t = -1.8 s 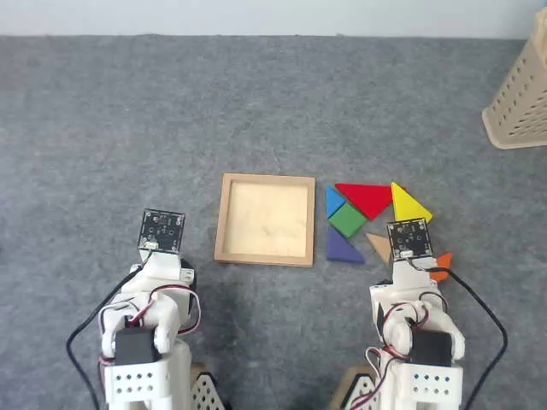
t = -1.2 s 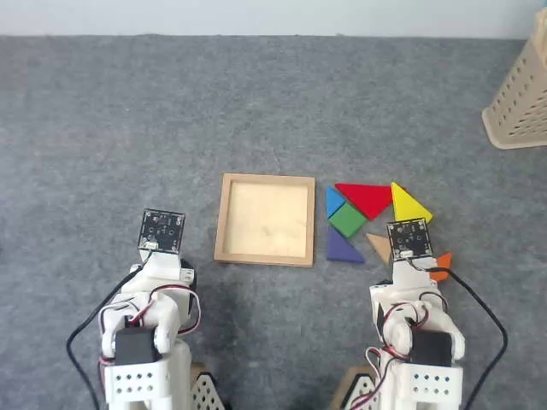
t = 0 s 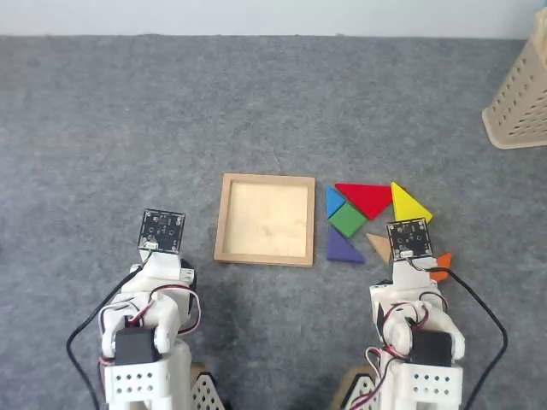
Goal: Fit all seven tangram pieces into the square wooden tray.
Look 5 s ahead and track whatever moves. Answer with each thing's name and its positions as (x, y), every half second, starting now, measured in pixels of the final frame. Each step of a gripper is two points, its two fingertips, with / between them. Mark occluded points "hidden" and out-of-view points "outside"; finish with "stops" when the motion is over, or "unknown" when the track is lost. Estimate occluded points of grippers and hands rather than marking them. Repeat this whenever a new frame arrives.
yellow triangle: (409, 216) (409, 216) (409, 216) hidden (409, 216) (406, 210) (402, 203) (398, 200) (395, 198) (390, 198) (395, 220)
right gripper: (397, 272)/(404, 272) (410, 257)/(417, 256) (419, 237)/(427, 236) (403, 220)/(419, 216) (389, 220)/(417, 213) (397, 220)/(423, 214) (398, 210)/(419, 204) (390, 200)/(410, 194) (383, 191)/(402, 183) (379, 187)/(398, 178) (389, 204)/(408, 199)

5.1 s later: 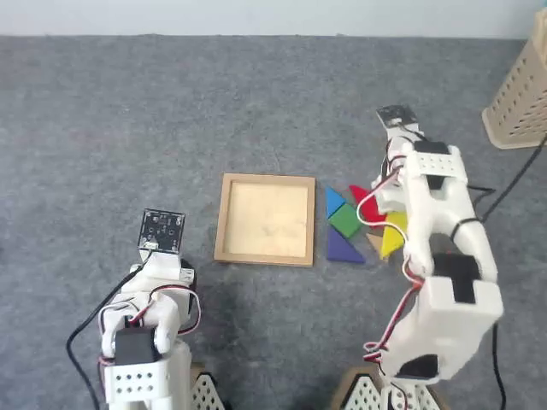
yellow triangle: (397, 228) (400, 238) (398, 240) (400, 237) (414, 232) (402, 221) (336, 212) (266, 207) (260, 210) stops
right gripper: (392, 210)/(412, 206) (390, 227)/(417, 222) (385, 237)/(413, 231) (389, 234)/(410, 230) (407, 230)/(424, 229) (397, 220)/(412, 218) (332, 214)/(346, 208) (265, 212)/(276, 203) (273, 201)/(284, 193) (277, 209)/(287, 201) (272, 227)/(282, 219)

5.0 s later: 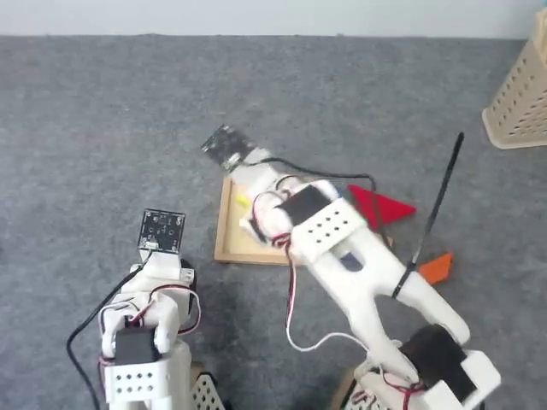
yellow triangle: (260, 212) (250, 212) (245, 212) (254, 213) (266, 214) (263, 210) (264, 205) (267, 199) (269, 195) stops
right gripper: (272, 227)/(282, 219) (276, 222)/(285, 214) (276, 221)/(286, 215) (282, 222)/(292, 216) (292, 218)/(302, 213) (281, 224)/(291, 218) (277, 218)/(286, 212) (274, 208)/(284, 202) (279, 204)/(289, 198) (312, 222)/(321, 218) (310, 227)/(324, 221)

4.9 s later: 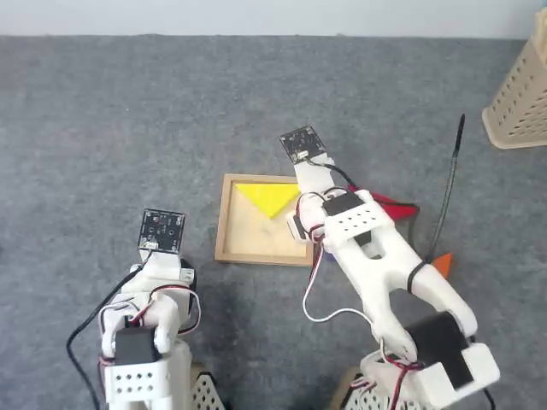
yellow triangle: (269, 196) (269, 196) (271, 202) (283, 201) (287, 204) (274, 213) (268, 217) stops
red triangle: (379, 208) (379, 208) (381, 208) (383, 207) (385, 206) hidden hidden (385, 206) (386, 205) (392, 202) (396, 203)
green square: hidden hidden hidden hidden hidden hidden (356, 220) (356, 220) (358, 219) (368, 214) (371, 226)
purple triangle: (341, 249) hidden (344, 249) (352, 251) (358, 252) hidden (358, 252) stops
square wooden tray: (266, 220) (266, 220) (271, 225) (284, 225) (288, 229) (278, 238) (275, 244) stops
right gripper: (311, 225)/(324, 220) (308, 235)/(327, 228) (319, 235)/(334, 230) (333, 232)/(349, 228) (338, 234)/(354, 229) (337, 235)/(355, 229) (348, 228)/(369, 220) (384, 223)/(407, 207) (380, 222)/(407, 201) (386, 215)/(410, 191) (390, 219)/(408, 191)

